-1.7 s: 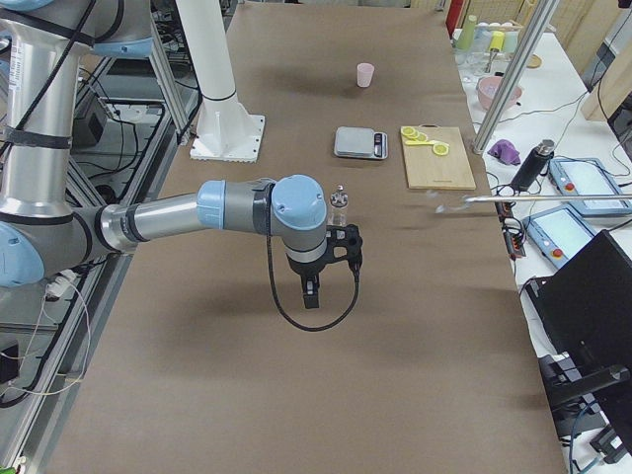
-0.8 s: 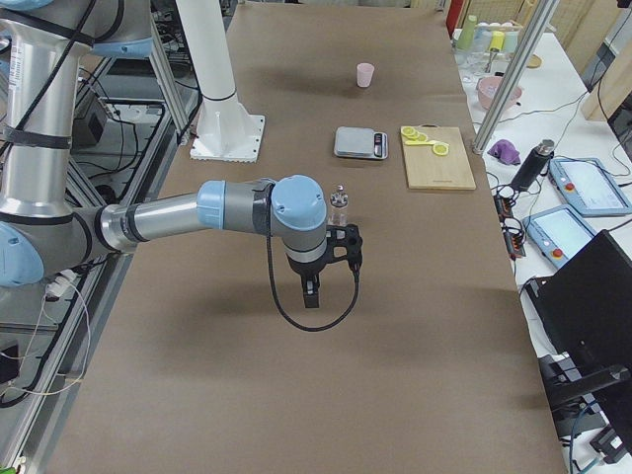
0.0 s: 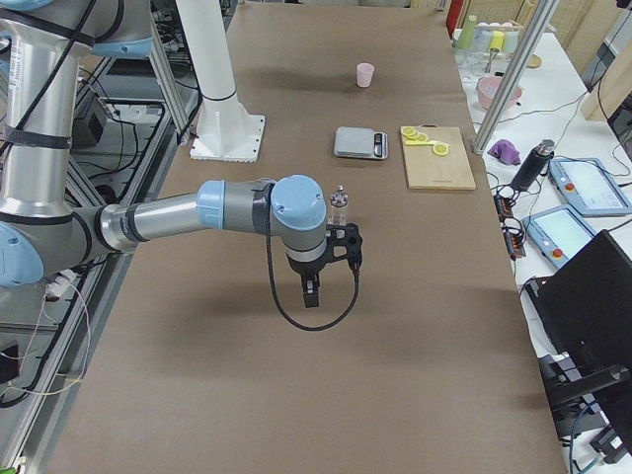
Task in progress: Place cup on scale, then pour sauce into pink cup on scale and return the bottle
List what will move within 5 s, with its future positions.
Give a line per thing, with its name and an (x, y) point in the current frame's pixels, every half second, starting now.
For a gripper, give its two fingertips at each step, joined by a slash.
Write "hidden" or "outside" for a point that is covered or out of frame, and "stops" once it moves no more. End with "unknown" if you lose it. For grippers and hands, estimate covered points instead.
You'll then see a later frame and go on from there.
pink cup: (365, 75) (365, 75) (365, 75) (365, 75) (365, 75) (365, 75) (365, 75) (366, 75) (370, 75) (367, 92) (360, 117)
robot's left gripper: outside (354, 10)/(350, 15) (365, 30)/(364, 37) (367, 43)/(367, 52) (364, 56)/(363, 64) (365, 61)/(365, 68) (366, 66)/(366, 72) (365, 72)/(365, 74) (369, 72)/(369, 72) (361, 91)/(361, 92) (361, 114)/(361, 114)

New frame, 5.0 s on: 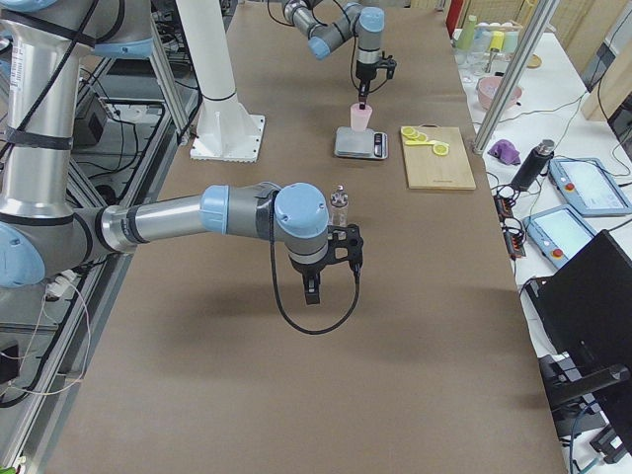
robot's left gripper: (361, 114)/(361, 114) (357, 123)/(357, 124) (358, 124)/(357, 125) (366, 103)/(363, 114) (369, 66)/(366, 74) (371, 50)/(367, 58) (371, 48)/(367, 56) (371, 46)/(368, 55) stops
robot's right gripper: (312, 259)/(314, 295) (312, 259)/(314, 295) (312, 259)/(314, 295) (315, 256)/(319, 292) (324, 243)/(337, 276) (313, 249)/(333, 279) (338, 230)/(351, 247) (337, 226)/(349, 235) (319, 224)/(340, 239) (321, 217)/(340, 231) (323, 213)/(340, 228)

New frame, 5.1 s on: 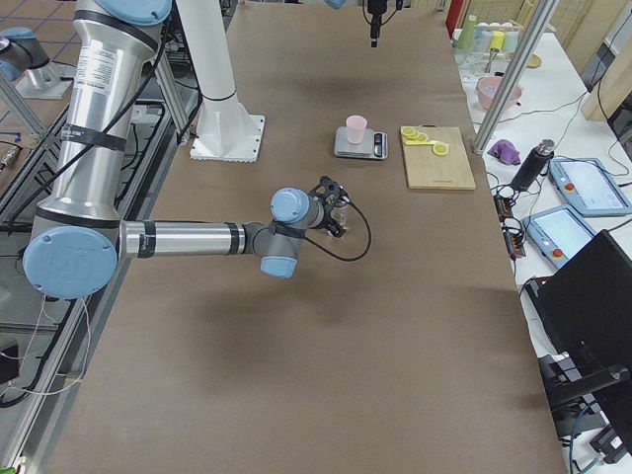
clear glass sauce bottle: (338, 213) (338, 213) (338, 212) (339, 211) (340, 211) (342, 211) (346, 206) (352, 195) (349, 180) (343, 165) (337, 149)
robot's left gripper: (375, 43)/(372, 52) (376, 43)/(373, 52) (376, 42)/(374, 52) (376, 42)/(374, 52) (376, 42)/(374, 52) (376, 43)/(374, 52) (377, 41)/(374, 51) (377, 41)/(375, 51) (379, 38)/(375, 48) (380, 33)/(374, 43) (380, 20)/(375, 30)
robot's right gripper: (323, 210)/(339, 225) (329, 208)/(344, 222) (333, 203)/(347, 218) (334, 202)/(348, 216) (339, 208)/(352, 220) (341, 206)/(353, 219) (344, 202)/(356, 214) (352, 190)/(365, 201) (352, 164)/(363, 171) (339, 149)/(350, 152) (335, 155)/(346, 156)

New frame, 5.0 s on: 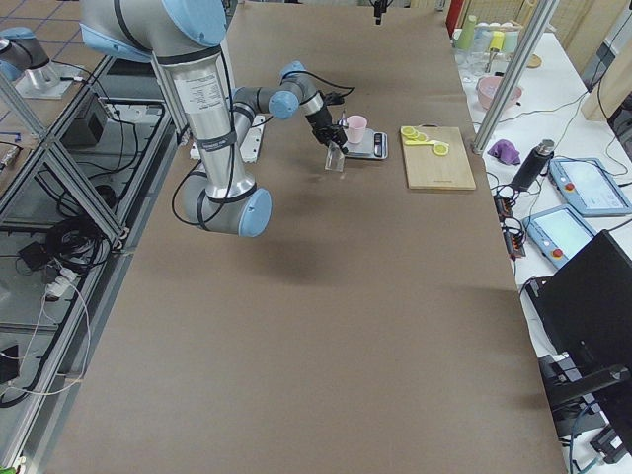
clear glass sauce bottle: (337, 149) (341, 148) (345, 147) (347, 147) (349, 146) (350, 144) (352, 142) (354, 140) stops
robot's left gripper: (380, 19)/(375, 30) (384, 2)/(381, 13) outside/(381, 7) stops
robot's right gripper: (335, 155)/(346, 155) (339, 154)/(350, 154) (343, 153)/(356, 151) (345, 154)/(358, 152) (345, 155)/(359, 151) (346, 152)/(361, 147) (349, 153)/(364, 146) (351, 151)/(366, 144) (352, 149)/(368, 142) stops

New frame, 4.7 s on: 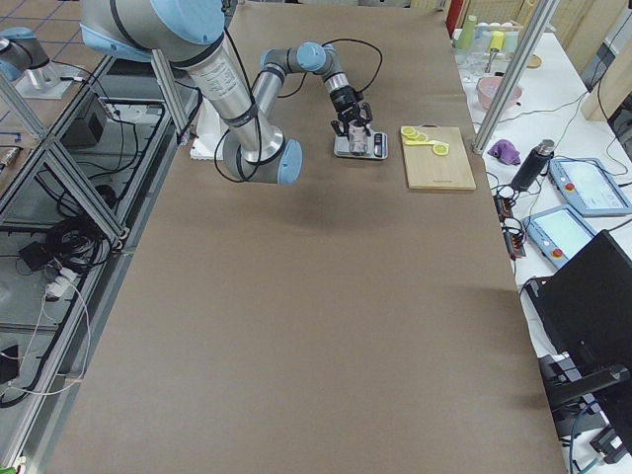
clear glass sauce bottle: (358, 136) (357, 137) (356, 138) (356, 140) (359, 150) (361, 166) (363, 188) (364, 209) (362, 223) (360, 237) (359, 244)
robot's right gripper: (354, 148)/(369, 139) (354, 148)/(369, 140) (354, 146)/(369, 138) (352, 150)/(367, 143) (355, 156)/(369, 153) (358, 173)/(371, 175) (360, 181)/(370, 189) (363, 206)/(371, 220) (363, 230)/(371, 246) (362, 237)/(369, 253) (360, 240)/(368, 256)

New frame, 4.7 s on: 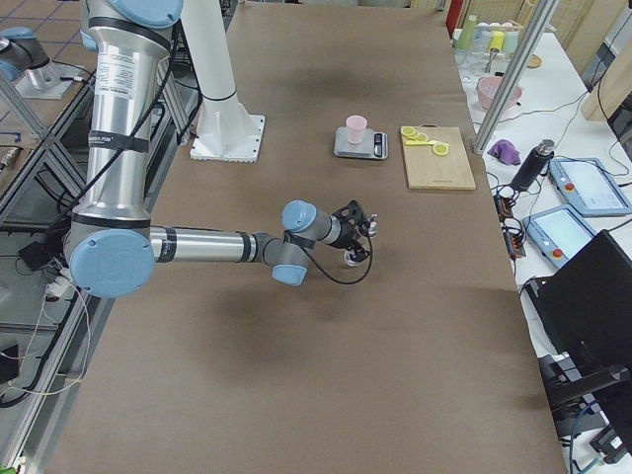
robot's left gripper: outside/(378, 1) outside/(378, 0) outside outside outside outside outside outside outside outside/(375, 1) outside/(364, 5)
robot's right gripper: (361, 239)/(369, 255) (361, 240)/(369, 256) (360, 243)/(368, 259) (360, 241)/(368, 257) (355, 234)/(366, 257) (339, 235)/(351, 258) (320, 252)/(330, 279) (346, 294)/(348, 327) (382, 298)/(377, 332) (374, 301)/(370, 335) (359, 306)/(364, 343)

